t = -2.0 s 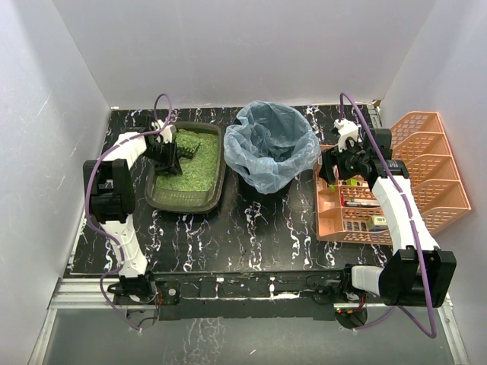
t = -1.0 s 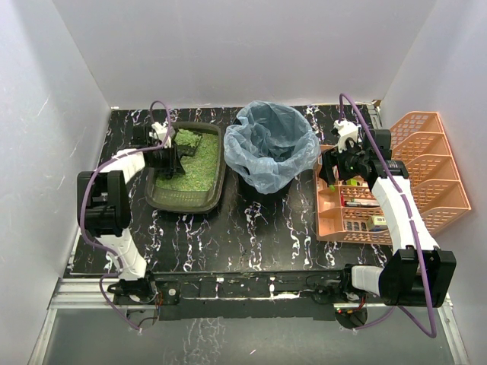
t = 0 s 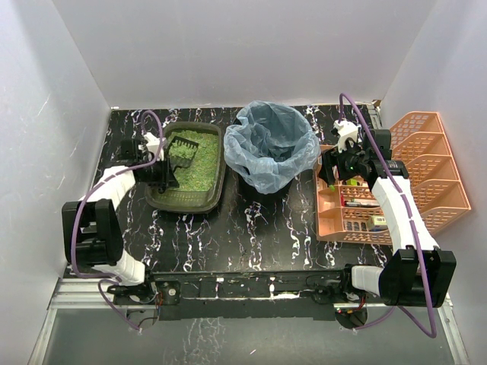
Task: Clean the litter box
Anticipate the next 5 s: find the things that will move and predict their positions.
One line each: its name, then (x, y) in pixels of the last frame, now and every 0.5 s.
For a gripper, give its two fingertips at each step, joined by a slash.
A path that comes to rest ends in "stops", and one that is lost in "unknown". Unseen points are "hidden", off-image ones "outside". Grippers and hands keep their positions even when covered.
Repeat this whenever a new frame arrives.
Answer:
black slotted litter scoop: (178, 159) (180, 161) (177, 160) (177, 162) (179, 163) (173, 165) (173, 164) (173, 164) (171, 155) (174, 130) (192, 110)
robot's left gripper: (175, 185)/(179, 185) (173, 187)/(176, 187) (173, 188)/(176, 188) (174, 189)/(178, 189) (175, 191)/(178, 191) (172, 193)/(175, 193) (172, 192)/(176, 192) (172, 192)/(175, 192) (168, 185)/(172, 185) (169, 163)/(173, 164) (181, 143)/(185, 144)

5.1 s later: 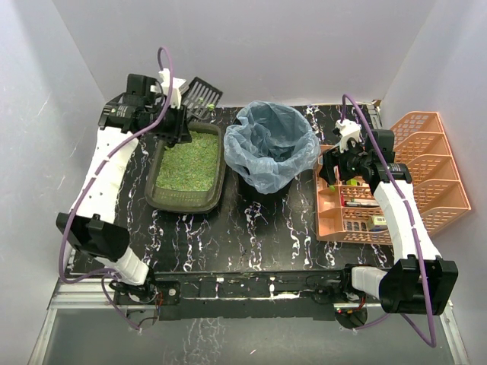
black slotted litter scoop: (196, 106) (232, 102) (262, 103) (271, 115) (271, 111) (269, 113) (264, 108) (260, 102) (219, 92) (181, 136) (179, 166)
robot's left gripper: (187, 138)/(192, 139) (216, 133)/(221, 135) (233, 130)/(237, 135) (237, 127)/(239, 132) (234, 116)/(235, 121) (234, 113)/(234, 116) (231, 115)/(232, 119) (224, 116)/(227, 121) (196, 124)/(201, 128) (170, 174)/(175, 174) (178, 196)/(182, 195)
robot's right gripper: (321, 173)/(339, 164) (321, 173)/(340, 164) (322, 172)/(341, 163) (322, 172)/(341, 163) (322, 174)/(340, 165) (322, 174)/(340, 165) (322, 174)/(340, 165) (323, 172)/(342, 163) (328, 159)/(348, 150) (329, 157)/(349, 148) (328, 162)/(349, 153)

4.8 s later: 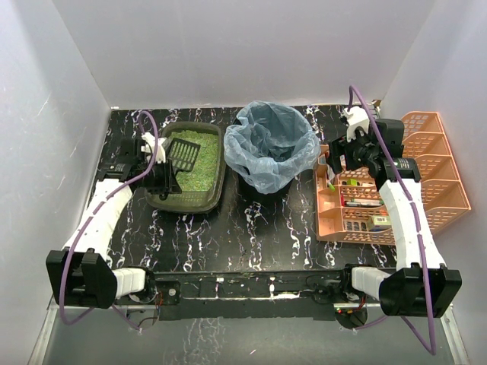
black slotted litter scoop: (179, 162) (180, 171) (179, 175) (182, 177) (184, 183) stops
robot's left gripper: (176, 191)/(181, 190) (179, 198)/(183, 197) (181, 200)/(184, 198) (180, 199)/(185, 196) (180, 200)/(185, 197) (172, 200)/(181, 197) (131, 167)/(160, 166) (119, 140)/(150, 139) (114, 140)/(146, 139) (106, 146)/(140, 146) (103, 153)/(138, 152)
robot's right gripper: (328, 160)/(349, 151) (328, 165)/(348, 156) (328, 165)/(348, 156) (327, 168)/(347, 159) (327, 168)/(347, 159) (332, 162)/(354, 153) (341, 152)/(371, 143) (338, 138)/(369, 131) (343, 135)/(376, 128) (352, 142)/(389, 134) (356, 151)/(393, 145)

